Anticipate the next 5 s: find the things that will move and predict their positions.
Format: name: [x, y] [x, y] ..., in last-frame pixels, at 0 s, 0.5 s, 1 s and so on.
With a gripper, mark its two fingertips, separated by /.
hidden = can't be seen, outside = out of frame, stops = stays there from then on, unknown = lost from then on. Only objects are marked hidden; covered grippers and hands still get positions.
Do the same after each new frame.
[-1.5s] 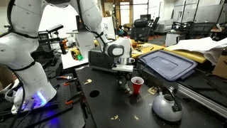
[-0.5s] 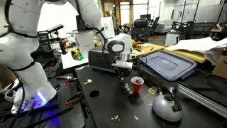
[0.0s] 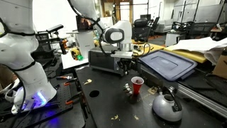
red plastic cup: [137, 85] [137, 85] [137, 85] [137, 85] [137, 85] [137, 85] [137, 85] [140, 86] stops
green wrapped candy: [127, 85] [127, 85] [127, 85] [127, 85] [127, 85] [127, 85] [127, 85] [126, 85] [124, 83] stops
gripper: [128, 74]/[125, 74] [136, 75]/[133, 75] [137, 80]/[132, 79] [137, 74]/[126, 72] [122, 70]/[114, 67] [117, 69]/[111, 65] [125, 77]/[119, 72] [132, 90]/[126, 83] [128, 85]/[124, 80] [126, 83]/[125, 81] [126, 83]/[123, 80]

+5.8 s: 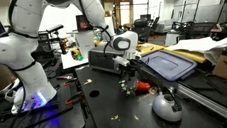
gripper: [129, 80]/[122, 76] [133, 72]/[123, 69] [138, 72]/[126, 71] [138, 75]/[126, 75] [138, 77]/[126, 78] [140, 76]/[128, 78] [140, 76]/[128, 79] [140, 76]/[128, 79] stops

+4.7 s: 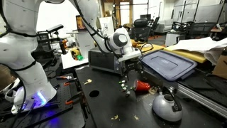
red plastic cup: [142, 86] [142, 86] [142, 86] [144, 86] [144, 86] [144, 86] [144, 86] [144, 86] [144, 86] [145, 86] [148, 86]
gripper: [141, 76]/[129, 80] [141, 78]/[129, 81] [147, 84]/[135, 89] [149, 82]/[138, 88] [146, 81]/[135, 86] [145, 78]/[133, 82] [147, 76]/[135, 80] [148, 76]/[136, 81] [147, 79]/[136, 84] [151, 80]/[142, 85] [148, 82]/[146, 83]

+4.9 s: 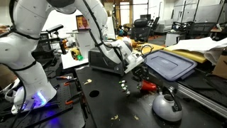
red plastic cup: [148, 86] [148, 86] [147, 86] [146, 87] [139, 86] [137, 84] [135, 82] [134, 81] [134, 82] [135, 84] [135, 85]
gripper: [149, 82]/[145, 84] [148, 82]/[147, 83] [148, 82]/[147, 82] [146, 83]/[146, 84] [142, 83]/[142, 84] [139, 80]/[139, 80] [138, 79]/[137, 79] [139, 80]/[138, 80] [139, 82]/[138, 81] [139, 84]/[138, 84] [139, 86]/[138, 85]

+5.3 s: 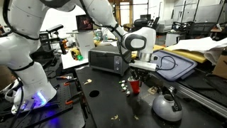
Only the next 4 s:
gripper: [141, 86]/[138, 85] [146, 86]/[135, 83] [145, 85]/[140, 84] [145, 84]/[143, 84] [149, 84]/[139, 82] [154, 76]/[140, 74] [158, 67]/[144, 69] [159, 62]/[146, 66] [157, 60]/[145, 65]

